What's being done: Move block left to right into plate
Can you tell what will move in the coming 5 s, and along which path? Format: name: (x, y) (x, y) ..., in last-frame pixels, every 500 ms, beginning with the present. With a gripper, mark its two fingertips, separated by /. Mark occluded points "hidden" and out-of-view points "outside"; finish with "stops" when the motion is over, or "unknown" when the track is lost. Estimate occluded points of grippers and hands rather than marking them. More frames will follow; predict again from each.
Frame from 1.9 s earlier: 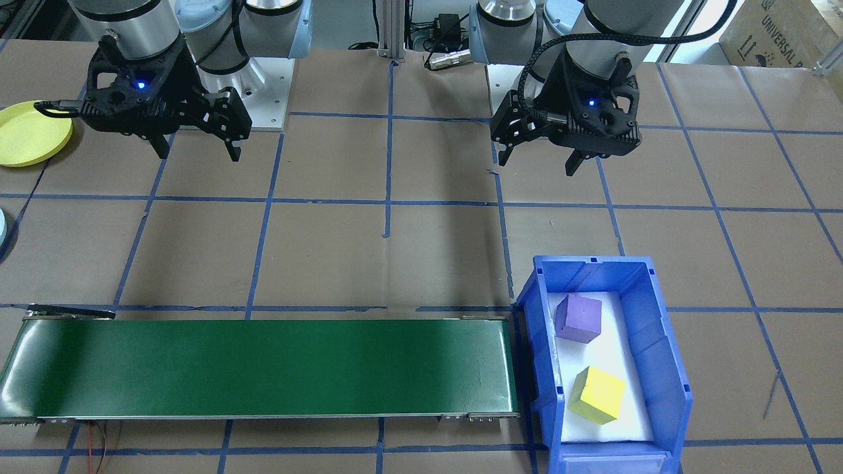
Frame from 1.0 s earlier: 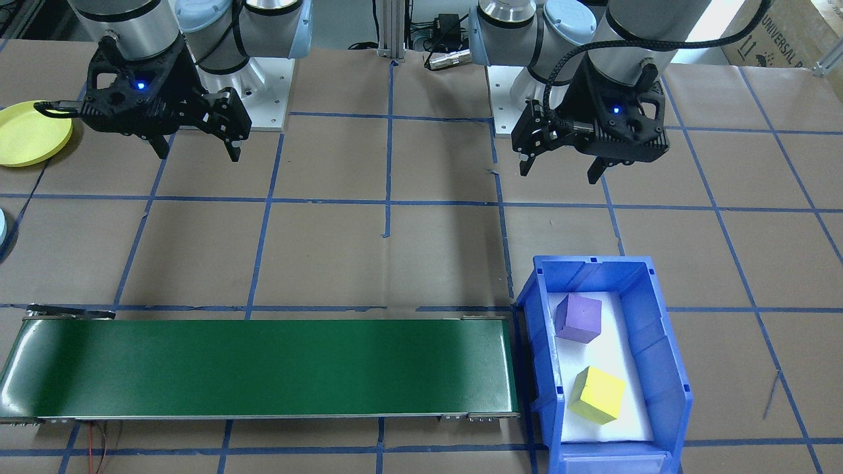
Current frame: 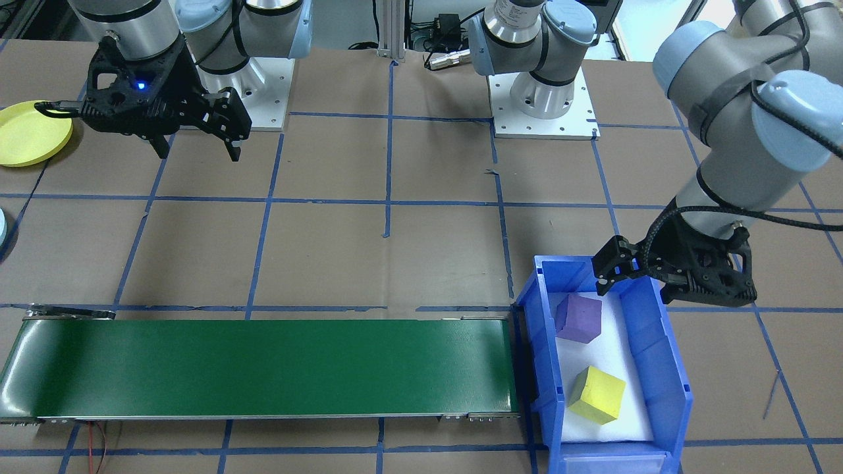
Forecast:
purple block: (578, 317) (578, 317) (578, 317) (580, 318) (581, 319) (583, 320) (577, 325) (570, 330) (545, 342) (505, 358) (477, 368)
right gripper: (601, 292)/(665, 303) (585, 302)/(643, 315) (569, 312)/(620, 328) (565, 315)/(612, 331) (568, 316)/(610, 330) (570, 317)/(608, 329) (562, 319)/(603, 327) (551, 322)/(599, 325) (526, 332)/(573, 334) (488, 349)/(530, 352) (461, 355)/(507, 361)

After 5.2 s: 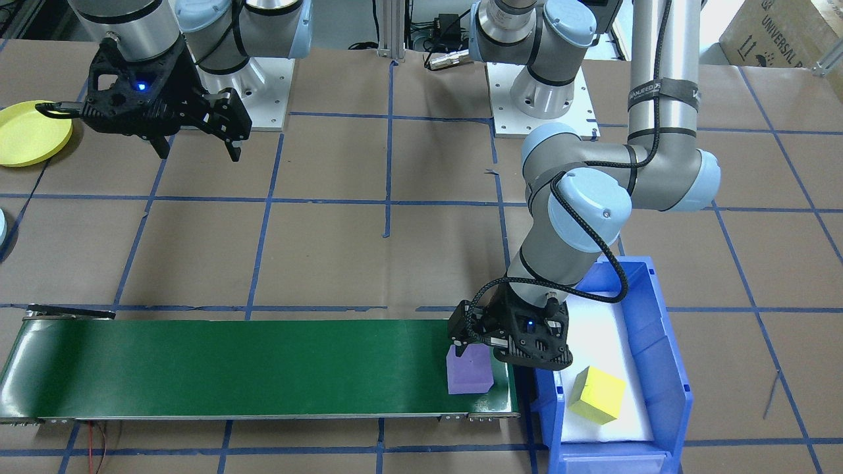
purple block: (470, 369) (449, 368) (428, 368) (407, 367) (385, 368) (364, 368) (342, 369) (321, 369) (299, 369) (277, 370) (255, 370)
yellow block: (597, 394) (597, 394) (597, 394) (597, 394) (597, 394) (597, 394) (597, 394) (597, 394) (602, 396) (612, 400) (577, 387)
right gripper: (456, 354)/(506, 361) (499, 359)/(557, 369) (542, 363)/(608, 377) (579, 368)/(651, 385) (575, 370)/(641, 391) (572, 373)/(631, 396) (569, 375)/(624, 400) (570, 375)/(621, 399) (578, 379)/(627, 398) (594, 385)/(639, 397) (560, 372)/(604, 381)

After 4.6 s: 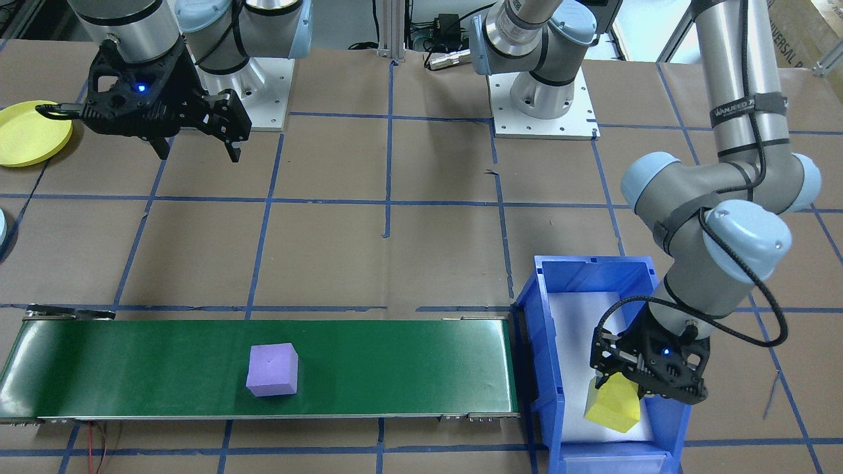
purple block: (273, 370) (251, 370) (230, 369) (208, 369) (186, 369) (164, 369) (141, 369) (118, 369) (97, 370) (76, 371) hidden
yellow block: (614, 400) (568, 383) (523, 366) (481, 352) (466, 354) (450, 357) (431, 359) (409, 359) (387, 359) (365, 359) (343, 359)
left gripper: (163, 158)/(236, 159) (163, 158)/(236, 159) (163, 158)/(236, 159) (157, 163)/(229, 164) (103, 200)/(176, 203) (50, 238)/(123, 243) (14, 298)/(83, 299) (12, 347)/(70, 346) (38, 348)/(80, 355) (64, 350)/(90, 364) outside
right gripper: (597, 386)/(641, 396) (551, 369)/(596, 378) (506, 353)/(550, 359) (466, 337)/(511, 342) (467, 330)/(522, 338) (467, 322)/(532, 334) (486, 255)/(555, 266) (509, 180)/(579, 189) (517, 174)/(586, 181) (526, 168)/(594, 173) (529, 165)/(598, 169)

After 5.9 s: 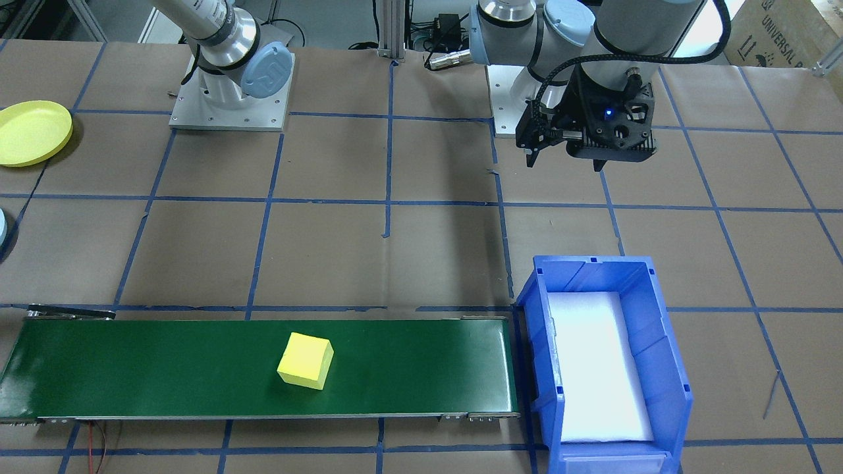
yellow block: (304, 359) (283, 360) (261, 360) (240, 361) (218, 361) (197, 361) (175, 361) (155, 361) (135, 361) (113, 361) (86, 355)
left gripper: outside outside outside outside outside outside outside (100, 359)/(110, 378) (116, 357)/(126, 379) (120, 351)/(135, 378) (94, 339)/(112, 362)

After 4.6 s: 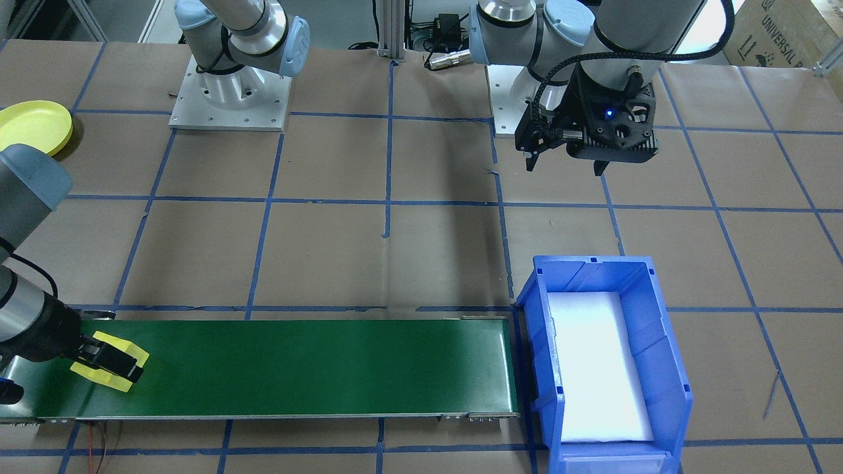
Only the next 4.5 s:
yellow block: (109, 361) (79, 342) (43, 256) (6, 170) (7, 151) (14, 145) (22, 138) stops
left gripper: (121, 350)/(137, 378) (92, 338)/(111, 361) outside outside outside outside (4, 112)/(14, 129) (4, 104)/(38, 119) (5, 97)/(62, 109) (5, 90)/(84, 100)

